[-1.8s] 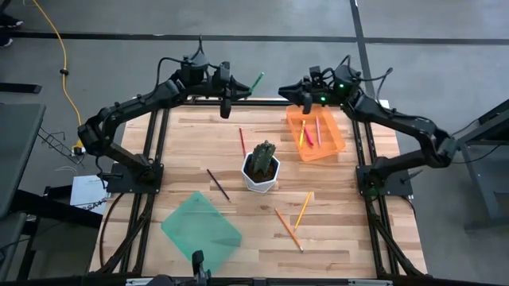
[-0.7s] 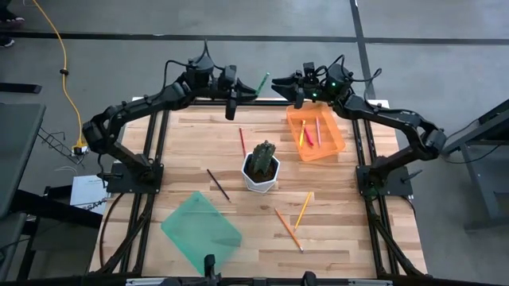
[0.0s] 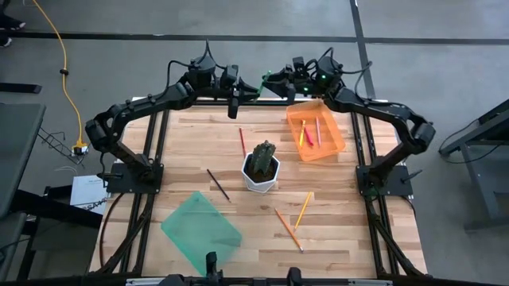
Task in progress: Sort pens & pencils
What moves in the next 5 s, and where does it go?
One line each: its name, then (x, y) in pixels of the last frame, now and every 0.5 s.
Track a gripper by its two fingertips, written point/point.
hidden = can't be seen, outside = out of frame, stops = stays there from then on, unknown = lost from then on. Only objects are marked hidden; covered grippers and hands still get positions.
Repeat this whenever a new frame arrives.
green pen: (263, 84) (263, 84) (262, 84) (265, 84) (275, 88) (286, 91) (297, 99) (307, 115) (316, 128) stops
robot's left gripper: (260, 92)/(260, 94) (260, 92)/(260, 94) (260, 92)/(260, 95) (260, 93)/(259, 99) (252, 90)/(252, 96) (246, 95)/(246, 101) (244, 98)/(244, 104) (241, 102)/(241, 108) (237, 105)/(236, 112) stops
robot's right gripper: (262, 84)/(262, 78) (261, 83)/(261, 80) (261, 82)/(261, 81) (261, 81)/(261, 80) (266, 74)/(266, 74) (279, 79)/(279, 79) (296, 93)/(297, 93) (308, 115)/(308, 114) (315, 120)/(316, 120) (314, 123)/(315, 123) (312, 123)/(316, 123)

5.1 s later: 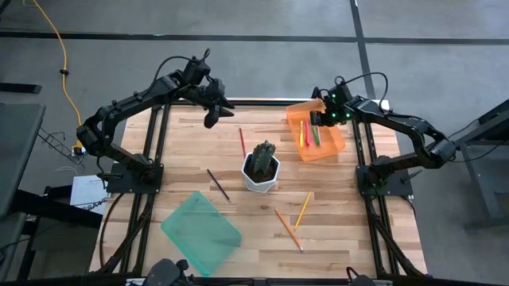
robot's left gripper: (234, 109)/(234, 115) (229, 111)/(229, 118) (232, 118)/(229, 125) (230, 121)/(231, 127) (234, 126)/(234, 133) (235, 126)/(231, 132) (241, 125)/(236, 129) (244, 131)/(238, 134) (242, 138)/(239, 140) (242, 143)/(238, 145) (246, 147)/(243, 148)
robot's right gripper: (311, 122)/(315, 122) (293, 107)/(295, 107) (293, 99)/(293, 99) (293, 99)/(293, 99) (292, 102)/(293, 101) (292, 103)/(293, 103) (290, 107)/(290, 107) (289, 106)/(290, 107) (287, 111)/(287, 111) stops

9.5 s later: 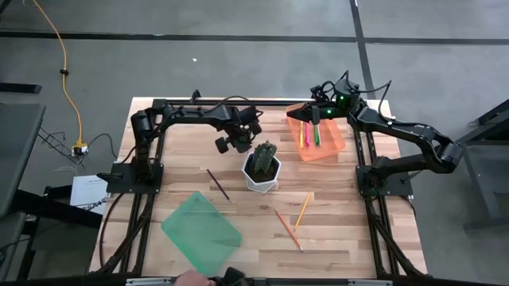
red pencil: hidden hidden hidden (230, 149) (229, 151) (228, 150) (228, 150) (228, 147) (226, 146) (224, 148) (221, 157)
robot's left gripper: (245, 144)/(243, 145) (245, 143)/(245, 144) (235, 150)/(234, 151) (231, 153)/(230, 153) (231, 155)/(230, 156) (231, 153)/(231, 154) (231, 154)/(230, 154) (230, 150)/(230, 151) (230, 149)/(229, 150) (227, 149)/(226, 150) (224, 159)/(223, 160)

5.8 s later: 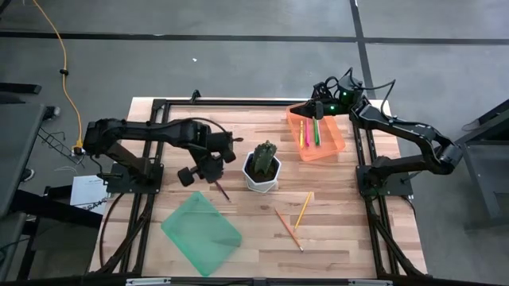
red pencil: (214, 179) (208, 195) (203, 210) (199, 225) (198, 227) (198, 229) (200, 232) (203, 242) (197, 246) (194, 249) (194, 249)
robot's left gripper: (215, 181)/(213, 182) (209, 199)/(208, 200) (203, 217)/(202, 217) (200, 227)/(199, 228) (197, 230)/(196, 231) (201, 232)/(200, 233) (203, 233)/(201, 234) (205, 229)/(199, 233) (202, 208)/(197, 211) (207, 182)/(203, 185) (213, 169)/(209, 173)

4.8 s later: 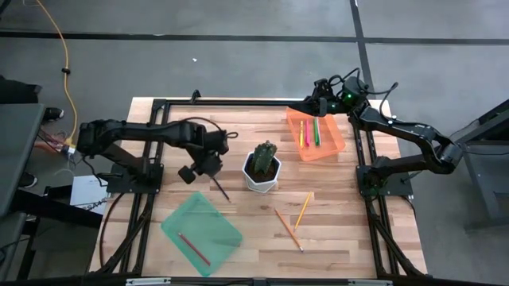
robot's left gripper: (213, 171)/(209, 175) (213, 170)/(209, 173) (214, 172)/(210, 175) (214, 173)/(210, 176) (215, 176)/(211, 178) (215, 178)/(211, 181) (218, 178)/(214, 180) (214, 181)/(210, 183) stops

